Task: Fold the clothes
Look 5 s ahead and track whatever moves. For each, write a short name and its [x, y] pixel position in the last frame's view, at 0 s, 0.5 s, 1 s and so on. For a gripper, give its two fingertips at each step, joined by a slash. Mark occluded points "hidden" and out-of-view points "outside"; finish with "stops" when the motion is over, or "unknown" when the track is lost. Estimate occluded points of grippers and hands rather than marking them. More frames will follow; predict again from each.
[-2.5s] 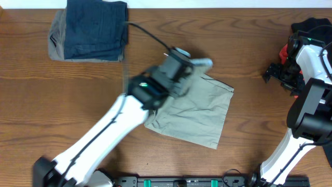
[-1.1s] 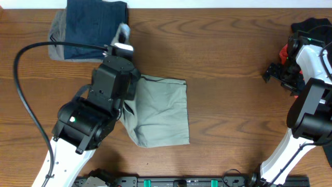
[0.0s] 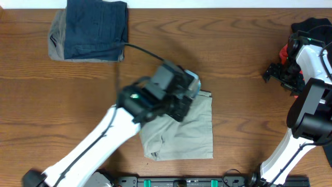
khaki shorts: [177, 124] [182, 127] [186, 130] [190, 132] stops
robot's left gripper: [191, 107]/[191, 107] [213, 125]/[214, 126] [212, 129]/[226, 142] [190, 104]/[197, 107] [171, 102]/[172, 102] [199, 125]/[200, 125] [204, 141]/[205, 141] [206, 145]/[207, 145] [156, 106]/[178, 105] [136, 117]/[156, 113] [149, 127]/[164, 122]

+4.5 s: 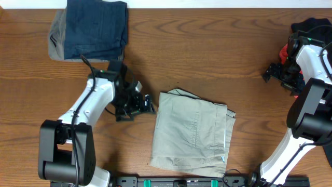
khaki shorts: [191, 134] [191, 134] [192, 134] [193, 132] [190, 117] [178, 84] [159, 55] [137, 38] [123, 30] [114, 27] [103, 27]
robot's left gripper: [136, 117]/[156, 113] [149, 127]/[164, 122] [161, 127]/[172, 125] [167, 126]/[168, 125] [168, 103]/[169, 103] [159, 70]/[159, 70] [146, 40]/[146, 40] [123, 23]/[123, 23] [114, 14]/[115, 14] [106, 4]/[107, 4] [87, 9]/[88, 9]

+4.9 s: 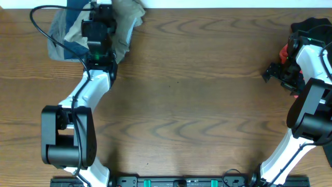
khaki shorts: [105, 26] [95, 29] [93, 30] [90, 31] stops
robot's left gripper: [91, 6]/[92, 6] [69, 6]/[70, 6] [64, 17]/[65, 17] [43, 18]/[69, 13] [56, 26]/[81, 25] [83, 32]/[89, 32] [83, 31]/[89, 31] [68, 21]/[76, 20] [62, 38]/[69, 36] [60, 19]/[68, 17] [92, 22]/[100, 21]

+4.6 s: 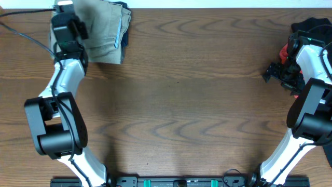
robot's left gripper: [67, 17]/[75, 16] [95, 29]/[102, 28] [96, 30]/[104, 30] [74, 26]/[102, 22] [86, 72]/[113, 67] [87, 118]/[115, 112] [88, 123]/[116, 116] [91, 115]/[118, 112] [92, 115]/[119, 116] [93, 105]/[118, 106] [84, 107]/[110, 104]

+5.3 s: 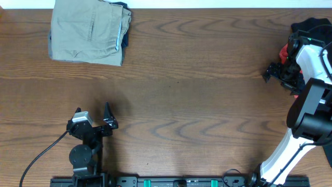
robot's right gripper: [268, 82]/[291, 94] [268, 82]/[291, 94] [268, 81]/[291, 94] [275, 67]/[299, 81] [294, 51]/[322, 69] [293, 59]/[329, 74] [300, 105]/outside [268, 104]/[297, 110] [254, 97]/[280, 100] [250, 98]/[274, 100] [243, 103]/[268, 105]

